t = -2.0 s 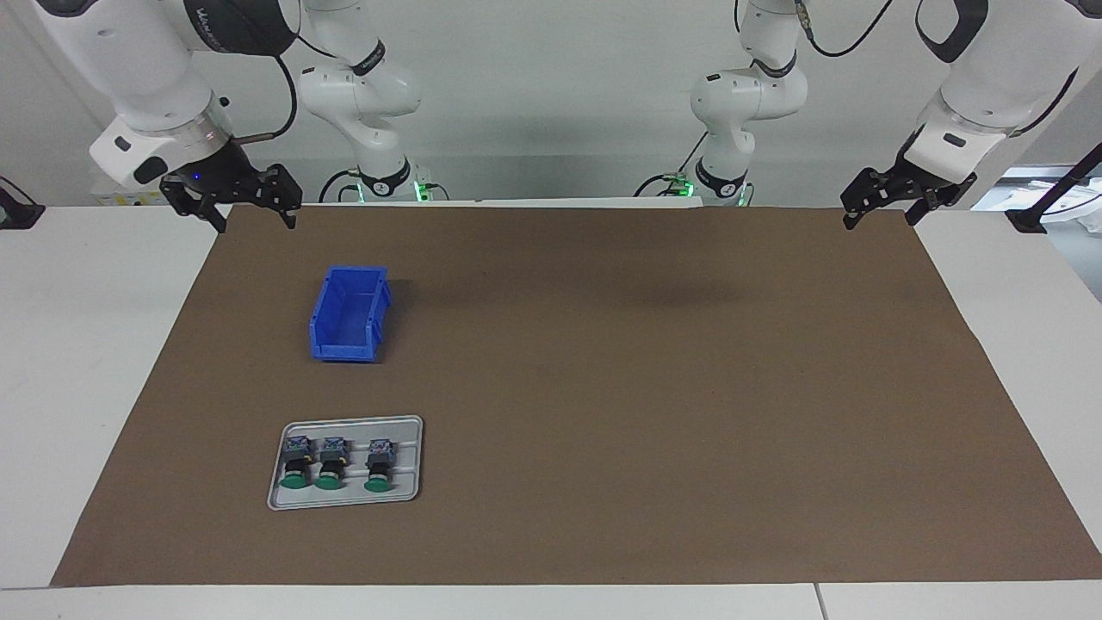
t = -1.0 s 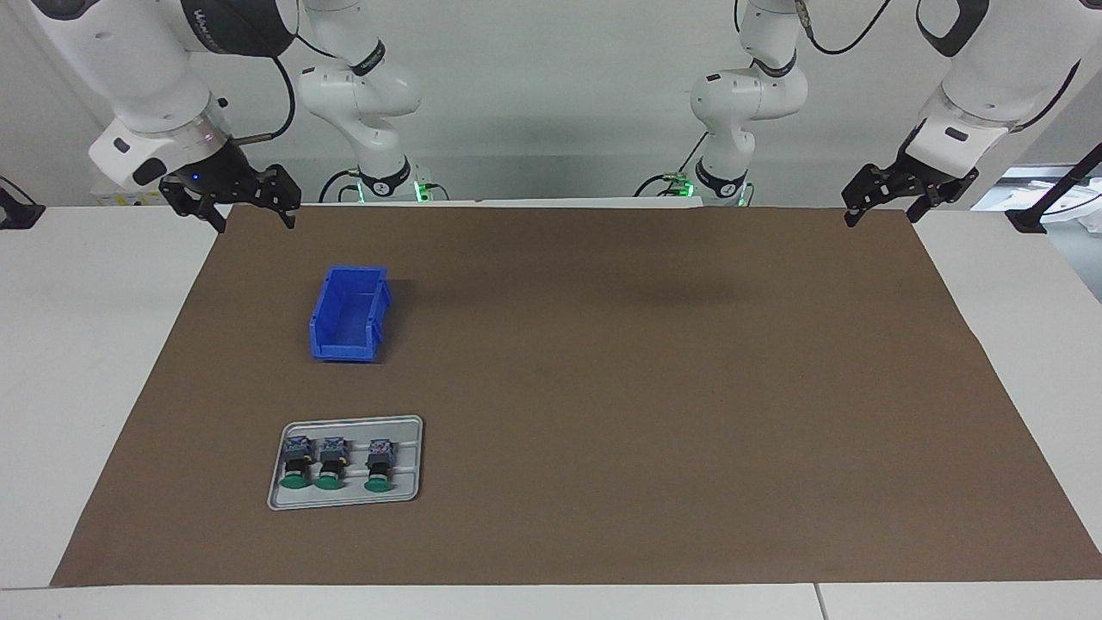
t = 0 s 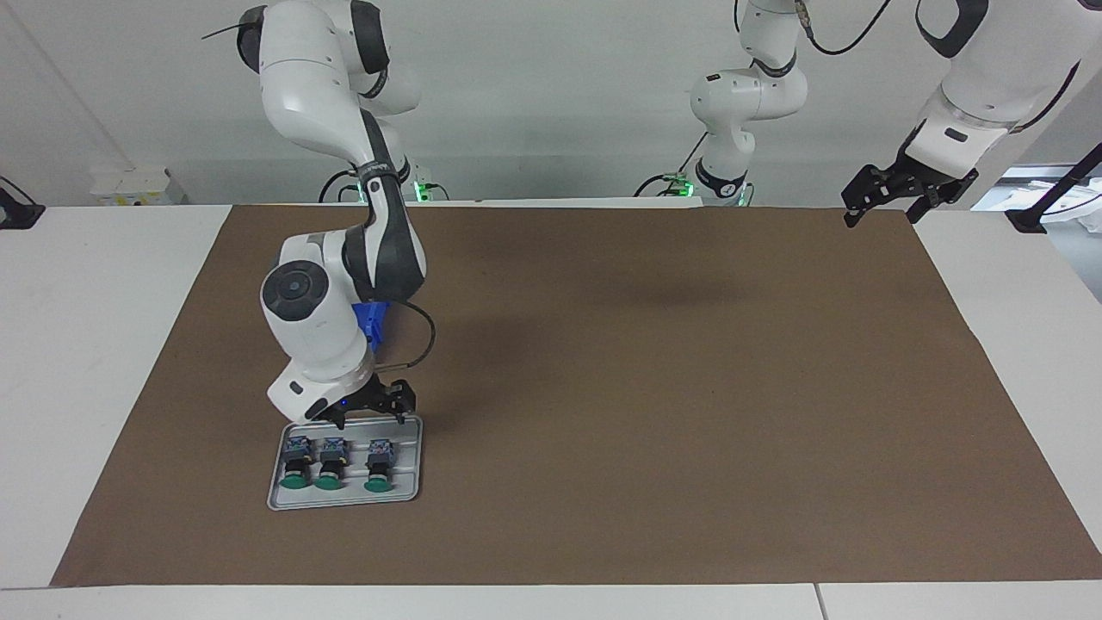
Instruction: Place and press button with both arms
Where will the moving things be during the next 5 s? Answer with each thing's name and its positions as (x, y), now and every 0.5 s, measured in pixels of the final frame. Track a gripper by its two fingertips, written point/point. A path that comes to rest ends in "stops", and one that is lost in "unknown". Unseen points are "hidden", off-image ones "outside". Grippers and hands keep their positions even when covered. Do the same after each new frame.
green push button: (379, 465) (379, 465) (379, 465) (379, 462) (419, 422) (477, 380) (538, 359) (585, 347) stops
robot's right gripper: (345, 425)/(400, 420) (353, 446)/(405, 443) (358, 454)/(403, 452) (370, 457)/(392, 455) (391, 424)/(415, 422) (493, 352)/(514, 358) (553, 326)/(565, 342) (591, 338)/(595, 355) (588, 342)/(591, 359) (587, 332)/(594, 364) (516, 310)/(527, 353)

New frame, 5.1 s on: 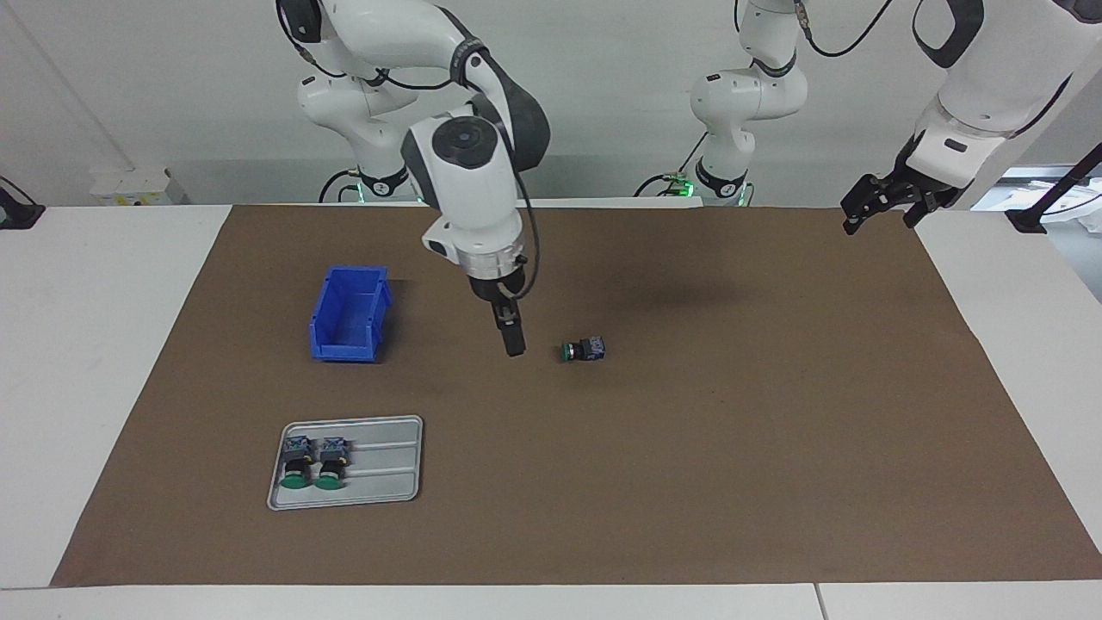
robot's left gripper: (853, 229)/(909, 221) (809, 244)/(853, 220) (724, 286)/(746, 246) (658, 320)/(661, 276) (604, 338)/(605, 296) (580, 352)/(578, 312) (580, 362)/(576, 321) (580, 366)/(574, 326) (578, 371)/(573, 334) (575, 362)/(573, 348) (587, 357)/(584, 343)
robot's right gripper: (502, 308)/(514, 351) (369, 273)/(399, 312) (269, 214)/(321, 236) (232, 223)/(295, 227) stops

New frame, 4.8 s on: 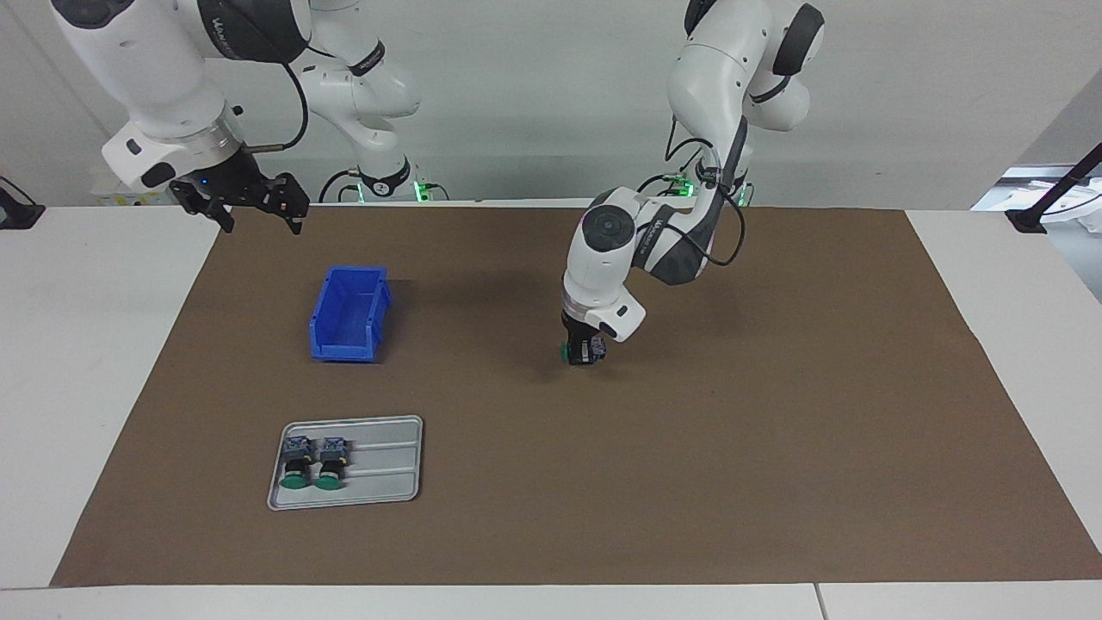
green push button: (584, 350) (610, 338) (621, 338) (632, 339) (641, 339) (639, 335) (629, 337) (623, 339) stops
robot's left gripper: (575, 363)/(573, 348) (602, 350)/(599, 336) (608, 348)/(606, 333) (614, 349)/(612, 334) (634, 349)/(629, 334) (632, 343)/(628, 328) (625, 347)/(619, 333) stops

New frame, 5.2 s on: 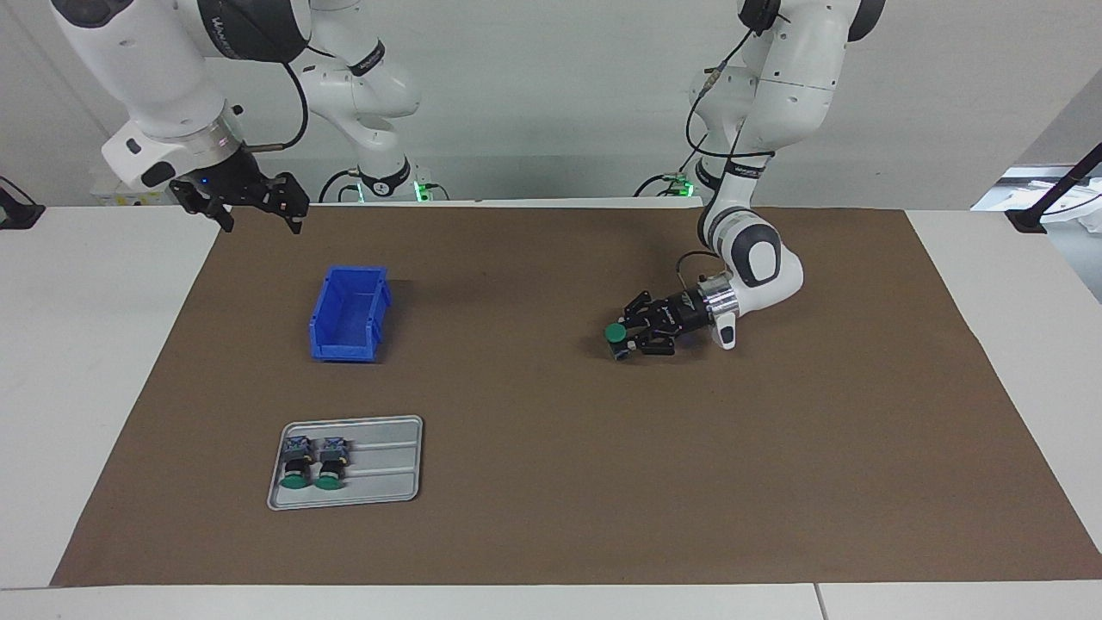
robot's left gripper: (617, 348)/(611, 335) (618, 350)/(611, 334) (624, 356)/(613, 332) (633, 362)/(615, 325) (637, 359)/(617, 323) (647, 345)/(626, 309) (670, 335)/(654, 300) (683, 319)/(682, 288) (705, 321)/(718, 293) (702, 315)/(732, 295) (677, 309)/(711, 296)

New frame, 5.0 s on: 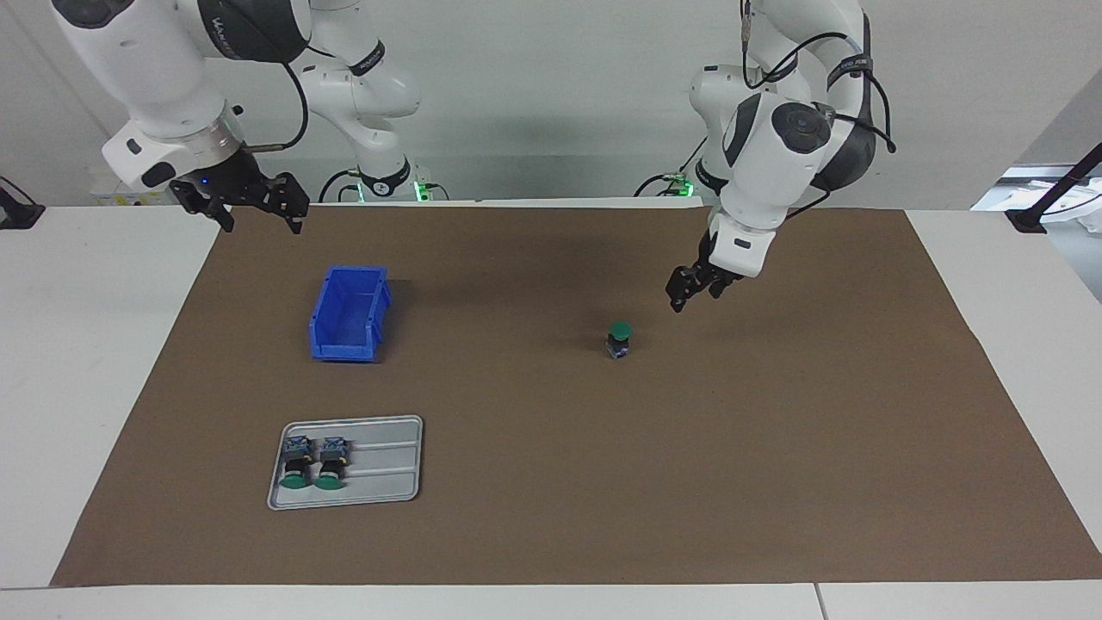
robot's left gripper: (678, 309)/(713, 295) (645, 317)/(646, 317) (631, 329)/(631, 329) (628, 334)/(628, 334) (628, 335)/(628, 335) (626, 336)/(627, 335) (637, 327)/(654, 322) (697, 328)/(742, 314) (784, 301)/(834, 293) (836, 255)/(887, 247) (846, 233)/(899, 225)
robot's right gripper: (231, 226)/(295, 228) (231, 226)/(295, 228) (231, 226)/(295, 228) (231, 226)/(295, 228) (231, 226)/(295, 228) (231, 226)/(295, 228) (231, 226)/(295, 228) (234, 226)/(298, 228) (295, 232)/(358, 226) (483, 273)/(542, 266) (591, 326)/(642, 318)

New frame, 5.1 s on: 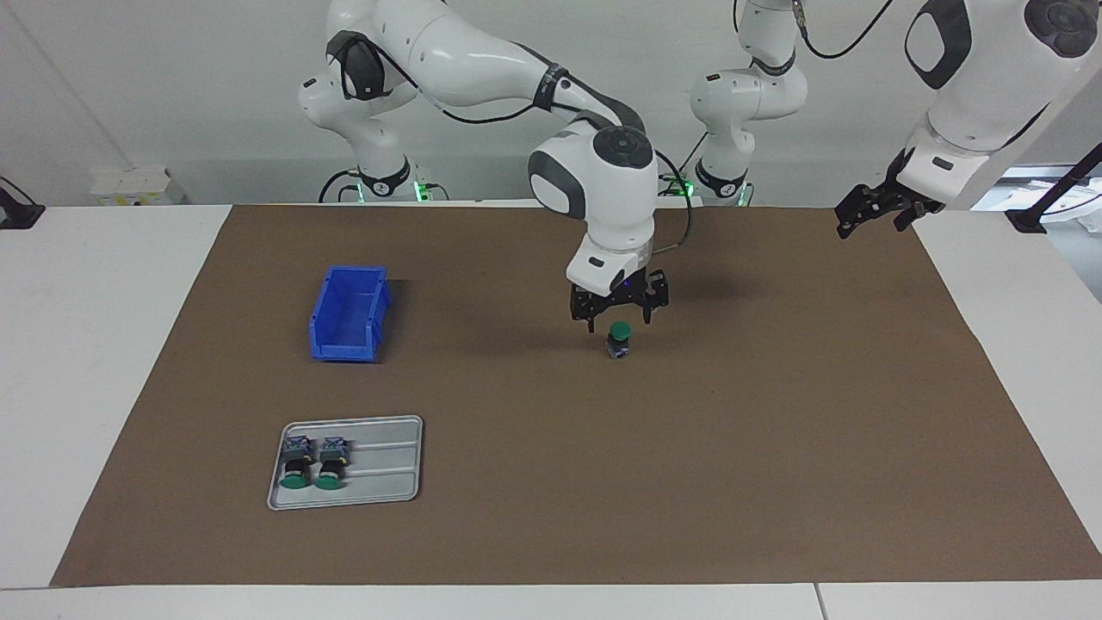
green push button: (620, 339) (620, 339) (620, 339) (619, 340) (580, 341) (450, 335) (334, 307) (332, 312) (338, 325) (342, 329) (346, 329)
robot's left gripper: (846, 232)/(899, 224) (860, 230)/(912, 220) stops
robot's right gripper: (593, 330)/(643, 322) (594, 347)/(639, 336) (592, 344)/(634, 334) (601, 337)/(624, 331) (589, 341)/(605, 337) (423, 331)/(441, 330) (319, 298)/(337, 297) (325, 306)/(342, 305) (334, 321)/(350, 319) stops

